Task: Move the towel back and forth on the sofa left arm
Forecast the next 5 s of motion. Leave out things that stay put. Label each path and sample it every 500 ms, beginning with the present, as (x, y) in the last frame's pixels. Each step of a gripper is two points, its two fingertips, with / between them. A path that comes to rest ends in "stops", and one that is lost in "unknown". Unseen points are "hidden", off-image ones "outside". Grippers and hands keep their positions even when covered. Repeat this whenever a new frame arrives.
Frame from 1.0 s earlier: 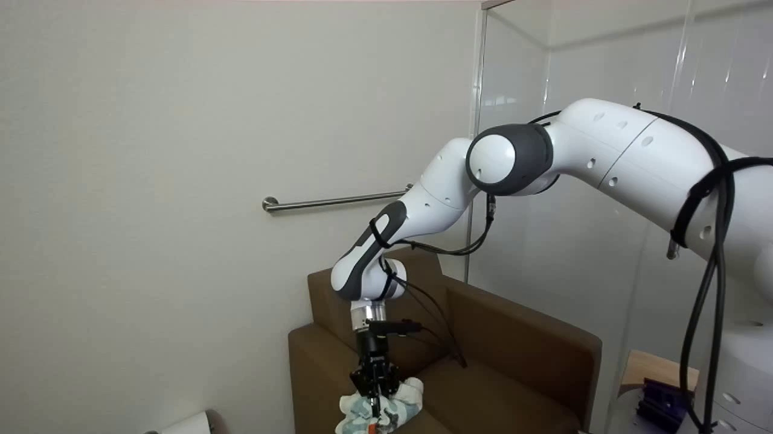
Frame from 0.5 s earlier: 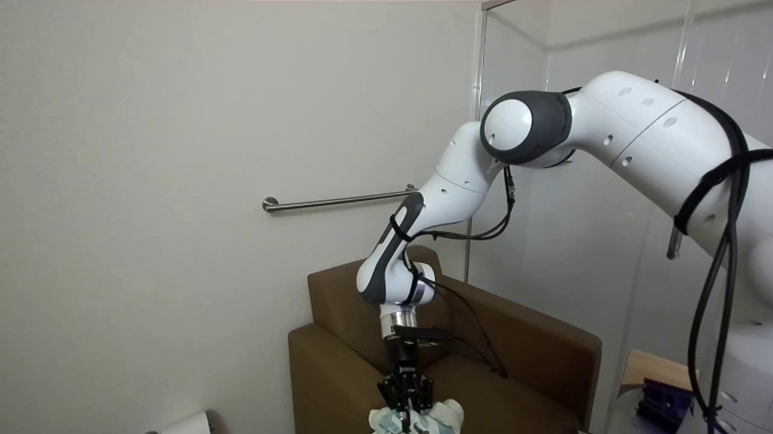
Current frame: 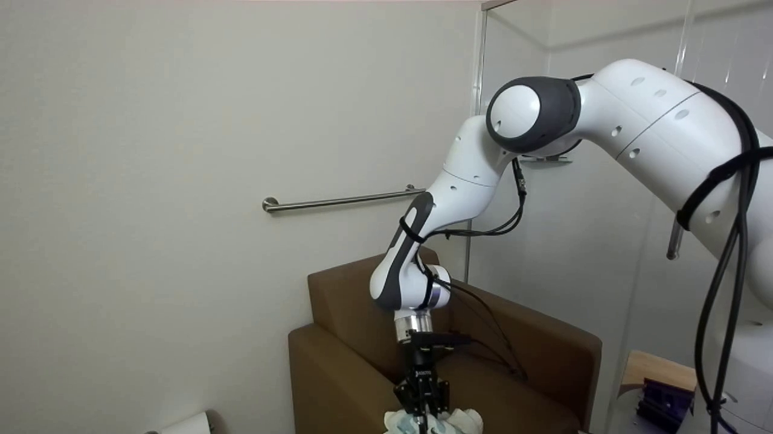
white and blue patterned towel: (432, 430) (405, 410) (378, 389) (353, 370) (353, 370) (362, 380) (384, 399) (409, 414) (435, 427) (420, 419) (379, 389)
gripper: outside (395, 400)/(390, 402) (363, 379)/(358, 381) (353, 371)/(349, 373) (352, 373)/(348, 375) (363, 384)/(359, 386) (385, 403)/(379, 405) (420, 425)/(414, 427) outside (423, 419)/(417, 422) (376, 387)/(371, 389)

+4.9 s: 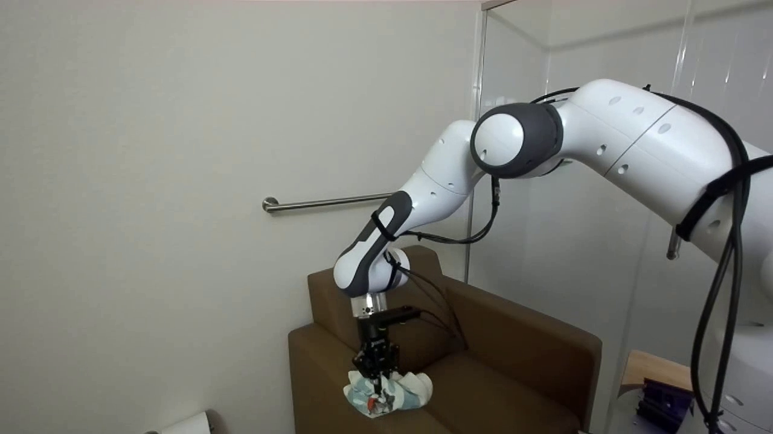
white and blue patterned towel: (385, 393) (361, 377) (353, 366) (353, 378) (374, 393) (410, 419) (424, 426) (418, 419) (384, 395) (369, 386) (354, 377)
gripper: (386, 392)/(381, 395) (359, 378)/(355, 380) (350, 363)/(346, 365) (355, 382)/(351, 384) (379, 397)/(374, 399) (411, 424)/(406, 426) outside (421, 422)/(416, 425) (381, 393)/(376, 395) (358, 380)/(354, 382) (341, 360)/(334, 363)

